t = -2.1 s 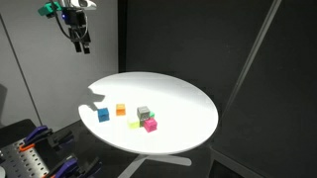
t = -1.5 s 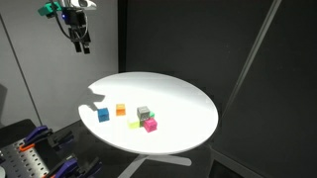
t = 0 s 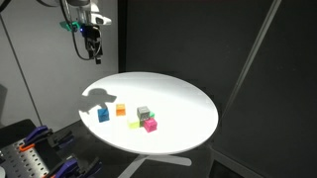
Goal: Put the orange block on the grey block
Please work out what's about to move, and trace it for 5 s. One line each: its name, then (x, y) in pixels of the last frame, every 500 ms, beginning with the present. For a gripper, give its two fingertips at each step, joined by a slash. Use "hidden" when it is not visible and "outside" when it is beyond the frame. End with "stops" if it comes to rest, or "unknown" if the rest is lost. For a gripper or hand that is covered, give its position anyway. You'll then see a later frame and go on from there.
gripper: (98, 64)/(92, 60) (106, 73)/(103, 67) (116, 81)/(113, 74) (121, 92)/(120, 84) (123, 100)/(125, 93) (123, 104)/(126, 97) (121, 105)/(124, 98) (120, 106)/(122, 100) (120, 110)/(122, 104) stops

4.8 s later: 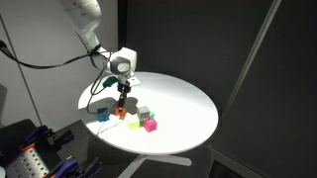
orange block: (121, 111) (120, 112) (119, 109) (116, 101) (117, 95) (120, 88) (130, 84) (138, 83) (143, 85) (145, 89) (146, 92)
gripper: (120, 112)/(123, 106) (121, 113)/(122, 108) (120, 109)/(121, 106) (116, 102)/(117, 99) (115, 94)/(116, 91) (121, 89)/(123, 86) (132, 86)/(133, 83) (139, 84)/(141, 81) (144, 87)/(146, 84) (146, 89)/(148, 86) (146, 93)/(148, 90)

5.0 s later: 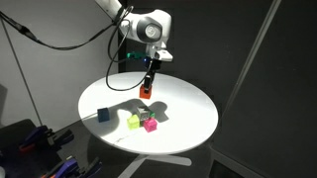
orange block: (146, 92) (144, 97) (143, 102) (144, 105) stops
gripper: (146, 93)/(148, 90) (144, 99)/(146, 95) (144, 103)/(146, 99) (145, 105)/(147, 102) (144, 105)/(146, 102) (144, 105)/(145, 102) (143, 105)/(146, 100) (143, 100)/(145, 95) (137, 86)/(137, 81) (122, 72)/(120, 68) (110, 60)/(106, 57)

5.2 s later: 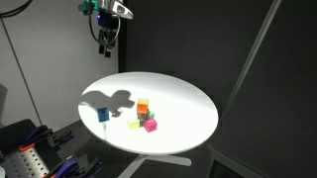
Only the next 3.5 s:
gripper: (107, 57)/(101, 54) (100, 49)/(93, 47) (94, 40)/(87, 35) (86, 37)/(78, 31) (82, 33)/(73, 28) stops

